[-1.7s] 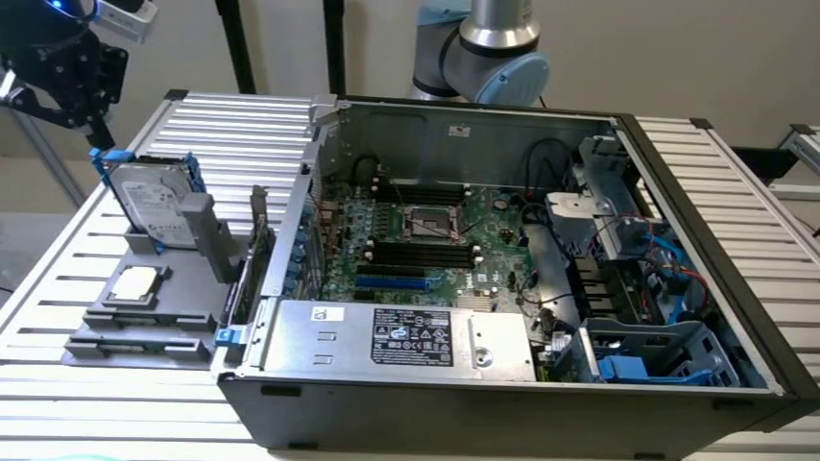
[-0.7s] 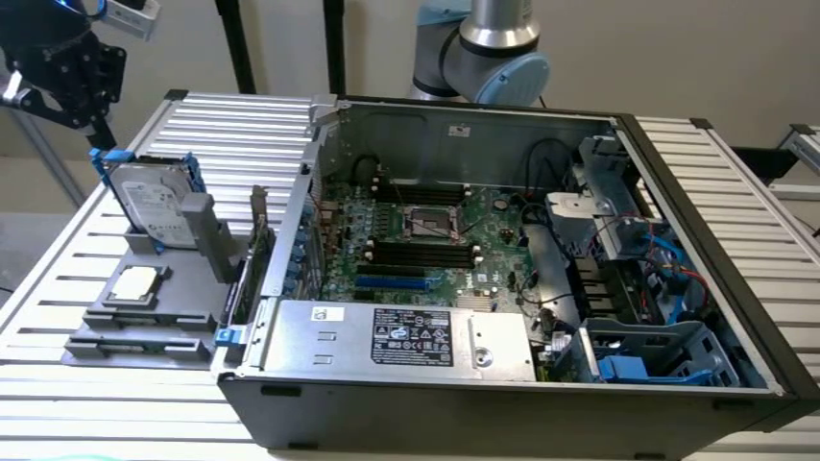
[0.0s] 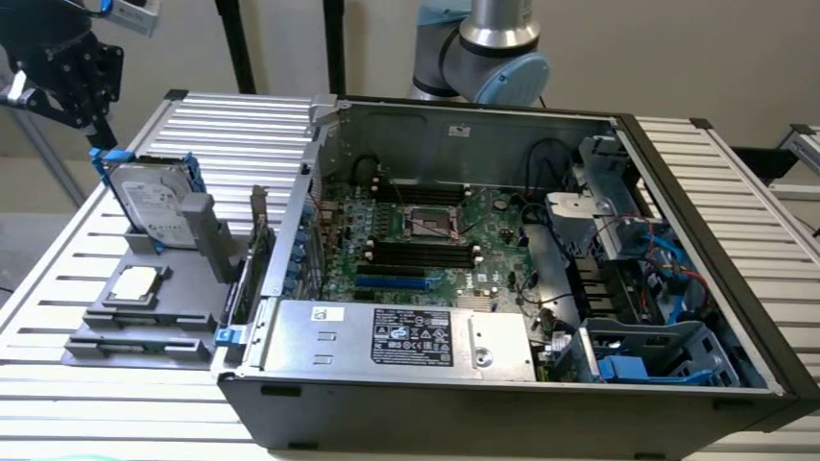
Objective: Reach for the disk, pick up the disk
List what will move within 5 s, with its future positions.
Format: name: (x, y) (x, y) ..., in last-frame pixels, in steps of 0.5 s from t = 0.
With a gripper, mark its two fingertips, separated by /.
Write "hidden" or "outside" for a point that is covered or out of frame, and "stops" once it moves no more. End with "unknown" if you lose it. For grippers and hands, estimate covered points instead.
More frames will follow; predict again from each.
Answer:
black two-finger gripper: (104, 149)/(110, 143) (105, 149)/(111, 143) (104, 149)/(112, 142) (103, 151)/(115, 140) (101, 152)/(117, 137) (100, 155)/(120, 135) (103, 160)/(123, 139) (105, 165)/(127, 142) (108, 171)/(131, 146) (111, 176)/(134, 150) (115, 181)/(137, 156)

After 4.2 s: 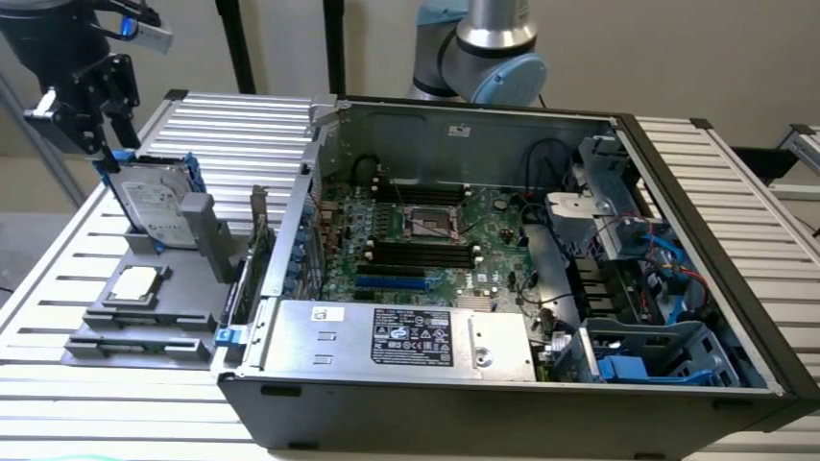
black two-finger gripper: (109, 173)/(132, 147) (113, 178)/(135, 152) (116, 183)/(138, 158) (120, 188)/(142, 163) (121, 192)/(143, 166) (122, 192)/(143, 166) (122, 192)/(143, 166) (123, 192)/(143, 167) (125, 191)/(139, 172) (127, 190)/(135, 178) (127, 190)/(135, 178)

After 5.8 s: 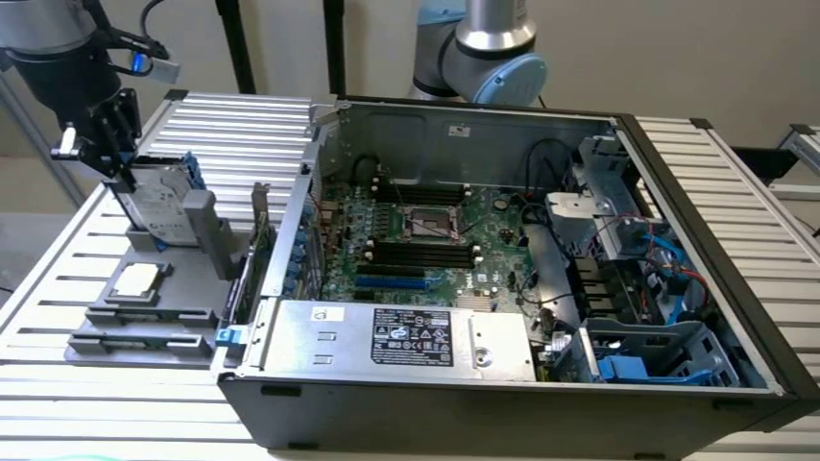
hard disk in blue caddy: (161, 201) (161, 201) (161, 201) (161, 201) (161, 201) (160, 197) (157, 189) (155, 182) (152, 175) (149, 166) (146, 151)
black two-finger gripper: (126, 192)/(133, 181) (126, 193)/(133, 181) (126, 193)/(133, 182) (126, 193)/(133, 182) (126, 193)/(133, 182) (123, 189)/(131, 177) (119, 181)/(127, 169) (115, 173)/(123, 161) (111, 165)/(119, 154) (106, 155)/(114, 144) (101, 139)/(108, 128)

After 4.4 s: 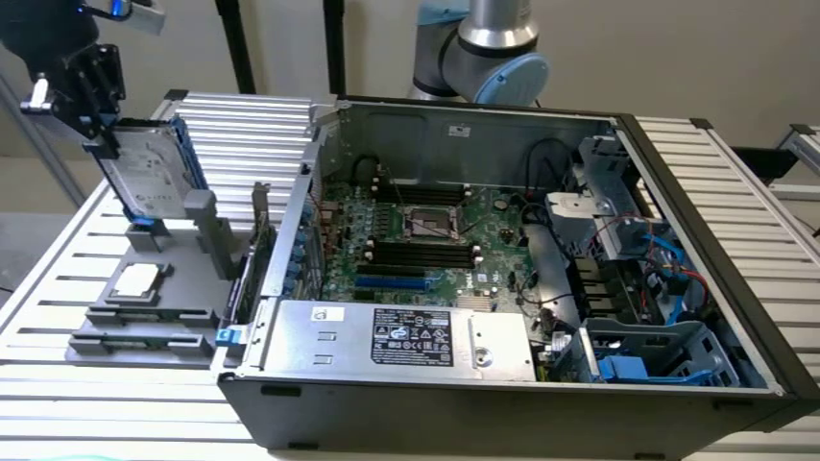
hard disk in blue caddy: (150, 169) (146, 154) (143, 139) (149, 124) (158, 109) (168, 92) (175, 77) (191, 72) (212, 71) (233, 71) (255, 71)
black two-finger gripper: (108, 159)/(115, 147) (102, 142)/(109, 131) (96, 125)/(104, 115) (101, 108)/(108, 98) (108, 91)/(115, 82) (116, 73)/(124, 64) (122, 52)/(130, 44) (138, 44)/(145, 36) (160, 44)/(167, 36) (183, 44)/(189, 36) (206, 44)/(212, 37)

